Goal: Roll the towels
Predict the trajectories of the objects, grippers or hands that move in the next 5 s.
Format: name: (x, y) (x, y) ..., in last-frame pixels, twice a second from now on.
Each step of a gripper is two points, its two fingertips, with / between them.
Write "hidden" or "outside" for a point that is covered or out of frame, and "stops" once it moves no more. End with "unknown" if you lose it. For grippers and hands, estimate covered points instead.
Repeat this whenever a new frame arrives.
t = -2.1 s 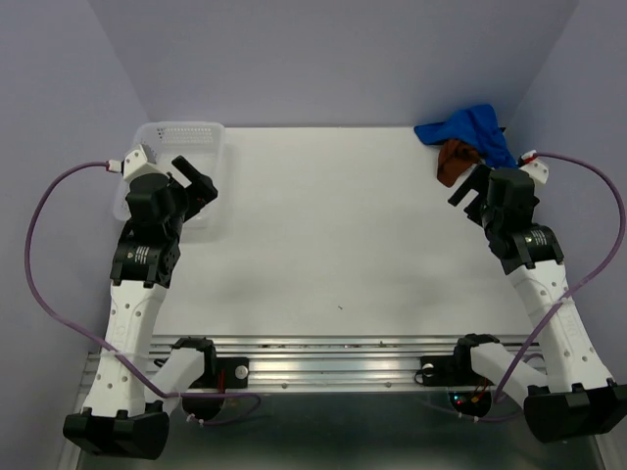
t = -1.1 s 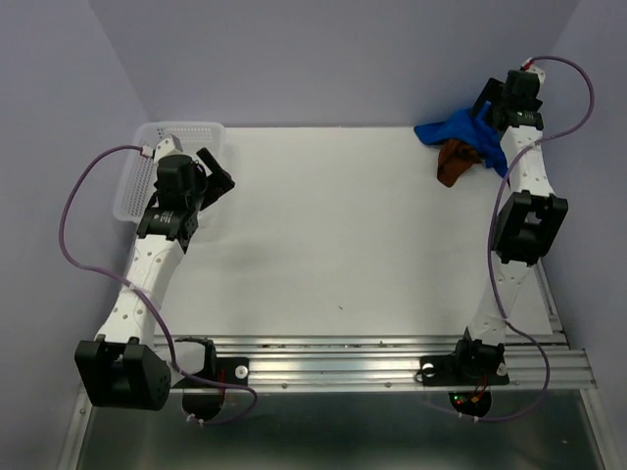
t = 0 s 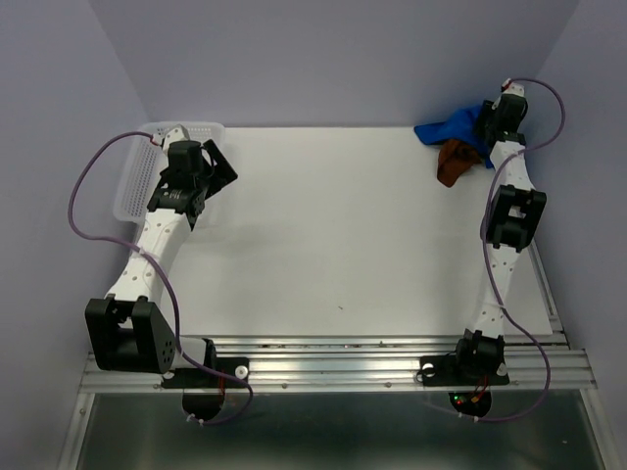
blue towel: (473, 133) (474, 133) (451, 113) (405, 106) (362, 199) (377, 237) stops
robot's left gripper: (202, 188)/(230, 171) (201, 188)/(229, 170) (194, 180)/(223, 162) (186, 178)/(215, 159) (196, 202)/(224, 183) (238, 251)/(265, 237) (247, 267)/(274, 252) stops
robot's right gripper: (479, 126)/(492, 129) (488, 120)/(488, 120) (499, 56)/(499, 56) (431, 15)/(431, 15) (416, 181)/(419, 182) (415, 214)/(446, 223) (338, 278)/(368, 264) (329, 287)/(354, 274) (336, 287)/(347, 282) (337, 285)/(343, 282) (341, 277)/(341, 277)

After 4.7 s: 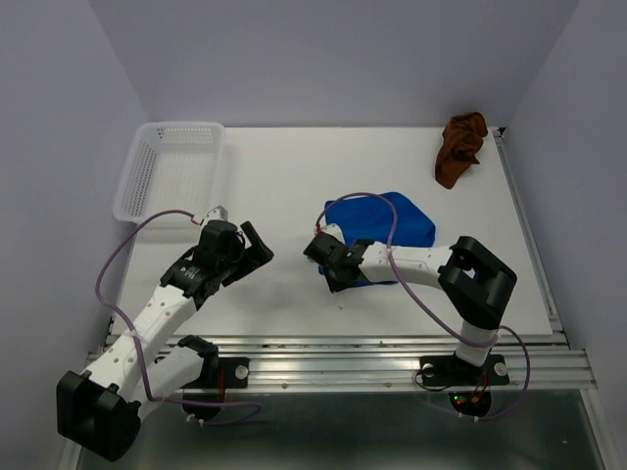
blue towel: (375, 239) (373, 239) (375, 241) (376, 242) (377, 241) (378, 241) (386, 234) (383, 228) (357, 219) (376, 230) (358, 271)
robot's left gripper: (244, 269)/(271, 253) (258, 271)/(285, 258) (287, 283)/(317, 275) (308, 270)/(333, 265) (315, 271)/(328, 269) (324, 268)/(325, 268) (322, 254)/(322, 254) (261, 203)/(261, 203) (211, 197)/(211, 197) (182, 214)/(182, 214) (196, 225)/(196, 225)
robot's right gripper: (339, 282)/(339, 282) (350, 250)/(350, 250) (398, 234)/(398, 234) (400, 237)/(400, 237) (403, 240)/(403, 240) (403, 241)/(403, 241) (426, 227)/(426, 227) (481, 191)/(481, 191) (521, 171)/(521, 171) (568, 200)/(568, 200) (546, 226)/(546, 226)

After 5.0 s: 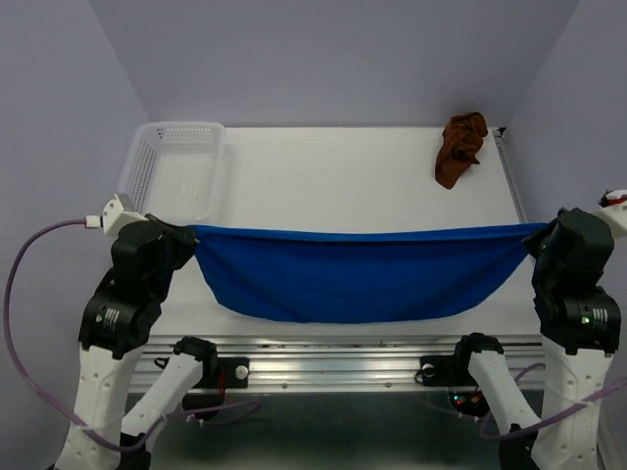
blue towel: (359, 272) (352, 249) (353, 236) (356, 226) (356, 228) (355, 233) stops
robot's left gripper: (193, 227)/(193, 227) (227, 209)/(227, 209) (238, 177)/(238, 177) (240, 182)/(240, 182) (234, 202)/(234, 202) (231, 217)/(231, 217) (231, 229)/(231, 229) (231, 238)/(231, 238) (224, 251)/(237, 240) (221, 238)/(247, 219) (228, 228)/(254, 211)
robot's right gripper: (550, 225)/(550, 225) (488, 216)/(488, 216) (485, 186)/(485, 186) (487, 191)/(487, 191) (491, 212)/(491, 212) (492, 227)/(492, 227) (491, 239)/(491, 239) (487, 248)/(487, 248) (482, 251)/(491, 258) (478, 231)/(493, 242) (465, 240)/(483, 250)

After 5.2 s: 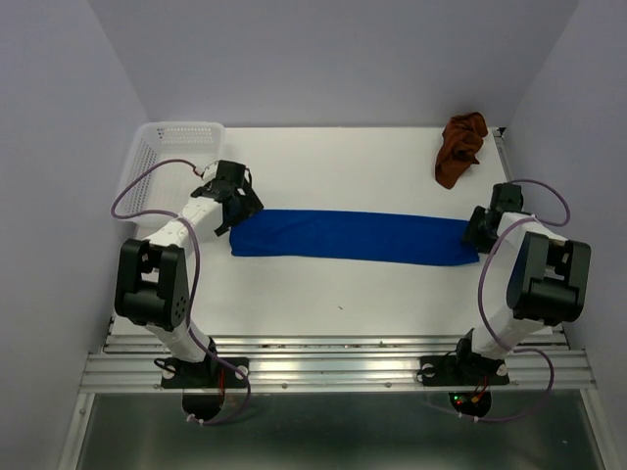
blue towel: (355, 236) (358, 235) (370, 232) (372, 231) (373, 230) (355, 231) (341, 234) (331, 236) (328, 237) (325, 236) (323, 237)
robot's left gripper: (229, 227)/(255, 211) (231, 230)/(257, 215) (242, 236)/(258, 227) (260, 241)/(264, 239) (269, 240)/(269, 240) (269, 240)/(269, 240) stops
robot's right gripper: (464, 243)/(478, 250) (473, 243)/(473, 243) (490, 214)/(490, 214) (492, 217)/(492, 217) (478, 201)/(478, 201) (406, 199)/(406, 199) (344, 208)/(344, 208) (313, 210)/(313, 210) (301, 212)/(301, 212) (293, 217)/(293, 217) (284, 229)/(285, 229)

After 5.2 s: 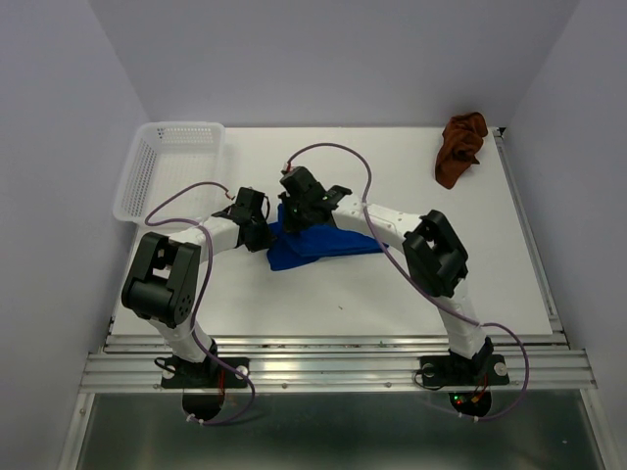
blue towel: (322, 237) (321, 238) (319, 239) (317, 241) (315, 242) (315, 241) (312, 243) (306, 247) (306, 247) (311, 248) (324, 250)
robot's left gripper: (271, 245)/(271, 245) (271, 245)/(271, 245) (264, 247)/(264, 247) (261, 249)/(262, 249) (253, 248)/(261, 244) (272, 228)/(300, 217) (294, 247)/(323, 241) (255, 261)/(284, 250) (243, 276)/(272, 263) (257, 246)/(284, 231) (295, 214)/(322, 206)
robot's right gripper: (284, 228)/(285, 228) (281, 226)/(281, 226) (281, 233)/(282, 233) (272, 241)/(279, 240) (271, 238)/(295, 233) (339, 210)/(368, 213) (351, 207)/(380, 212) (340, 220)/(368, 219) (315, 220)/(340, 214) (320, 223)/(347, 221) (340, 258)/(367, 261)

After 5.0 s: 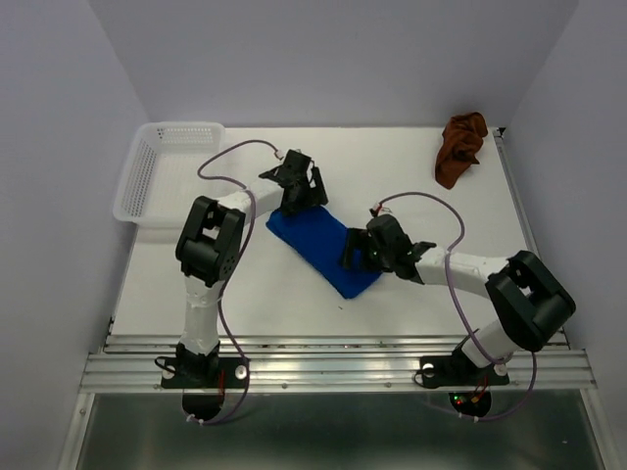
blue towel: (325, 250) (337, 241) (335, 238) (335, 238) (334, 237) (334, 235) (335, 233) (336, 231) (338, 228) (340, 225) (341, 223)
robot's left gripper: (300, 212)/(326, 204) (352, 200)/(378, 199) (321, 187)/(350, 184) (279, 230)/(309, 223) (272, 247)/(301, 239) (279, 251)/(307, 243) (285, 266)/(313, 261) (292, 273)/(318, 270) (306, 255)/(323, 253) (311, 254)/(321, 253) (316, 252)/(322, 252)
robot's right gripper: (338, 262)/(366, 265) (303, 292)/(333, 285) (331, 299)/(350, 271) (345, 290)/(347, 287) (336, 279)/(338, 276) (340, 266)/(342, 264) (343, 262)/(347, 260) (341, 261)/(348, 258) (344, 260)/(357, 253) (361, 252)/(362, 252) (371, 239)/(389, 224)

